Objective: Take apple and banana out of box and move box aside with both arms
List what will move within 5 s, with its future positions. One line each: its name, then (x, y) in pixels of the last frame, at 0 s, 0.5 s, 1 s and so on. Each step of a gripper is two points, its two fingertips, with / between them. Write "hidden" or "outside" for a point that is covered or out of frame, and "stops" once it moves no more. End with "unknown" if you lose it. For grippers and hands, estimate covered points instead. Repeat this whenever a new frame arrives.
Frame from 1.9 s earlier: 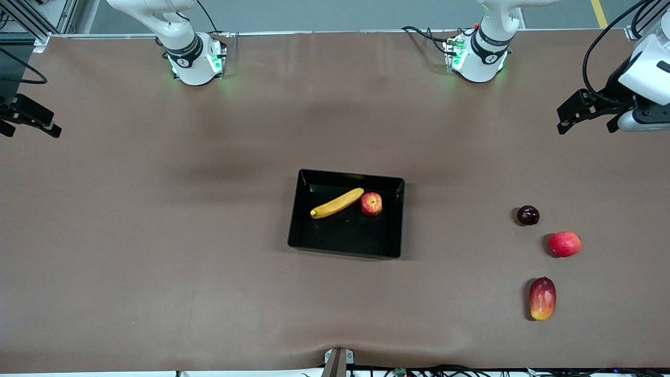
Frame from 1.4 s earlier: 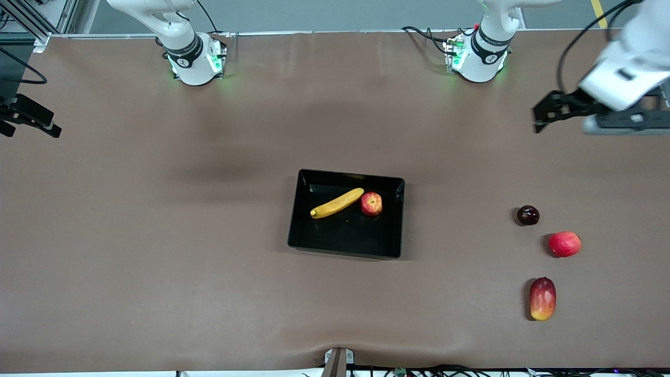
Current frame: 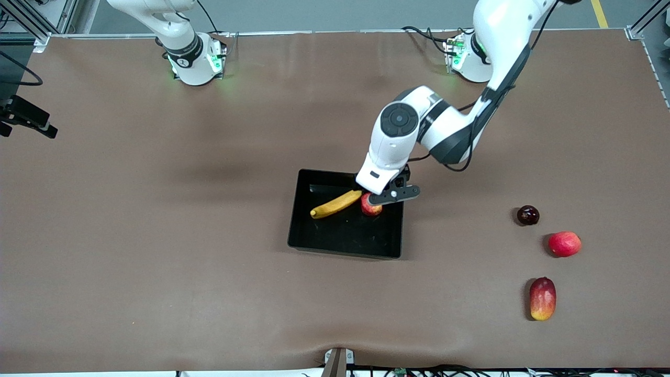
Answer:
red-yellow apple: (372, 203) (372, 203) (372, 203) (388, 210) (423, 225) (458, 240) (481, 243) (503, 248) (516, 254) (527, 256) (527, 256)
robot's left gripper: (362, 191)/(391, 185) (358, 203)/(384, 197) (361, 205)/(379, 200) (361, 209)/(380, 205) (385, 211)/(407, 206) (451, 237)/(475, 235) (474, 241)/(496, 239) (493, 247)/(514, 246) (510, 254)/(531, 253) (517, 256)/(537, 255) (523, 253)/(556, 253)

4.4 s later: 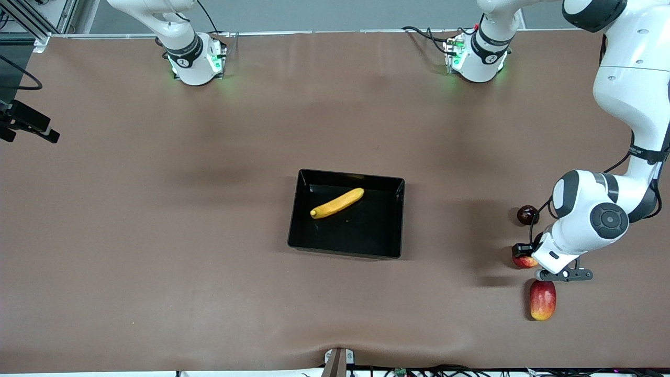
yellow banana: (337, 204) (337, 204) (337, 204) (337, 204) (337, 204) (337, 204) (337, 204) (337, 204) (337, 204) (337, 208) (354, 213)
robot's left gripper: (517, 256)/(537, 255) (523, 256)/(555, 257) (497, 231)/(532, 235) (401, 195)/(432, 207) (347, 192)/(375, 207) (319, 198)/(345, 212) (309, 199)/(333, 213) (306, 204)/(326, 217) (311, 210)/(320, 217) (308, 219)/(317, 226) (317, 222)/(328, 230)
robot's right gripper: (15, 138)/(56, 139) (15, 138)/(56, 139) (15, 138)/(56, 139) (15, 138)/(55, 139) (15, 138)/(55, 139) (16, 139)/(56, 140) (17, 139)/(58, 141) (18, 140)/(59, 141) (36, 153)/(74, 155) (43, 160)/(81, 161) (90, 172)/(122, 170)

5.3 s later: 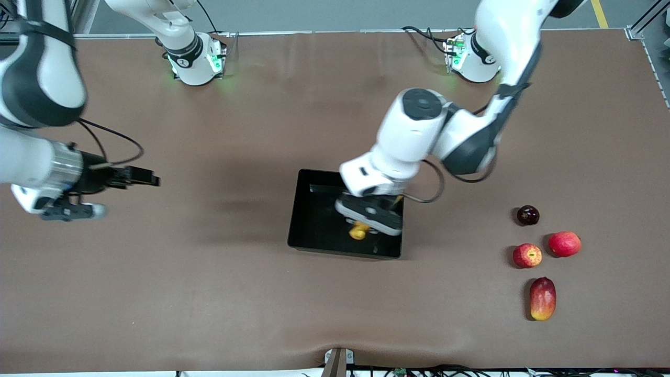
yellow banana: (373, 218) (436, 220) (478, 223) (488, 227) (489, 234) (491, 242) (475, 245) (478, 245) stops
black box: (347, 214) (347, 214) (347, 214) (347, 214) (338, 215) (326, 217) (246, 222) (172, 219) (146, 215) stops
robot's left gripper: (352, 229)/(365, 235) (418, 245)/(431, 247) (467, 248)/(478, 247) (481, 251)/(491, 249) (486, 259)/(496, 259) (484, 265)/(493, 265) (469, 270)/(478, 269) (478, 269)/(486, 269) (476, 268)/(496, 268) (476, 257)/(502, 259) (500, 218)/(532, 222)
robot's right gripper: (130, 186)/(160, 183) (208, 207)/(239, 206) (263, 213)/(291, 212) (277, 213)/(300, 212) (287, 213)/(294, 213) (277, 216)/(279, 216) (192, 212)/(193, 212) (116, 213)/(117, 213) (88, 216)/(89, 216) (89, 217)/(96, 217) (37, 243)/(66, 241)

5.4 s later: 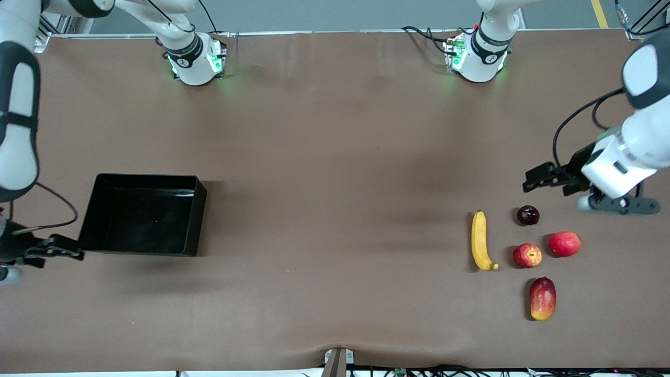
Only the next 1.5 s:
robot's left gripper: (525, 189)/(562, 192) (551, 164)/(593, 166) (556, 130)/(602, 133) (564, 124)/(612, 126)
robot's right gripper: (45, 263)/(82, 257) (49, 190)/(89, 193) (30, 135)/(72, 137) (18, 133)/(62, 136)

